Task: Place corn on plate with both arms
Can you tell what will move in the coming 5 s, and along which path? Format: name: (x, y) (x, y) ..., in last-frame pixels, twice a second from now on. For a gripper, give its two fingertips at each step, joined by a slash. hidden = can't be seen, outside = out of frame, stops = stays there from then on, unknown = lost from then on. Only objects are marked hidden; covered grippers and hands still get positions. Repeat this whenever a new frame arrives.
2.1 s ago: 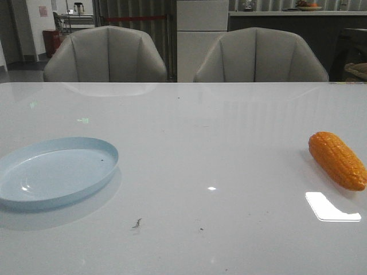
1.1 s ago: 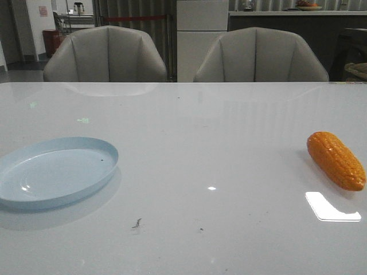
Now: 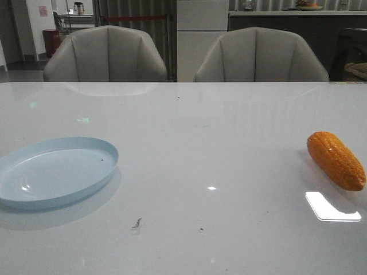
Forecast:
light blue plate: (54, 172) (54, 172) (54, 172) (54, 172) (55, 169) (62, 151) (150, 101) (202, 168) (200, 178) stops
robot's left gripper: outside outside outside outside/(5, 172) outside/(5, 184) (10, 144)/(17, 145) (103, 94)/(110, 92) (155, 158)/(161, 157) (146, 144)/(170, 144) outside outside

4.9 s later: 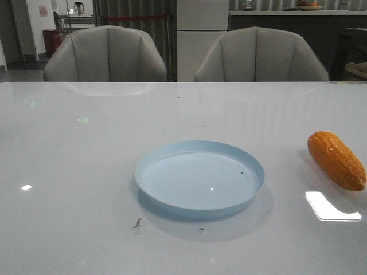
orange corn cob: (337, 161) (337, 161) (337, 161) (336, 161) (333, 162) (330, 160) (307, 101) (233, 93) (207, 142) (214, 171) (214, 171)
robot's right gripper: outside outside outside (342, 109)/outside (322, 154)/(361, 161) (316, 171)/(346, 176) (295, 115)/(321, 118) (205, 92)/(230, 93) (182, 153)/(207, 148) (176, 154)/(205, 147) (227, 51)/(252, 52)

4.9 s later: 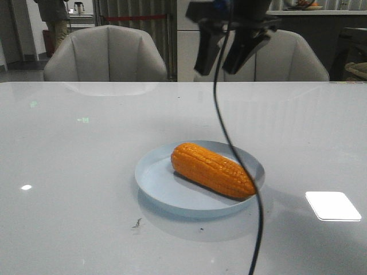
robot's right gripper: (202, 74)/(227, 74) outside outside outside outside outside outside outside outside outside outside

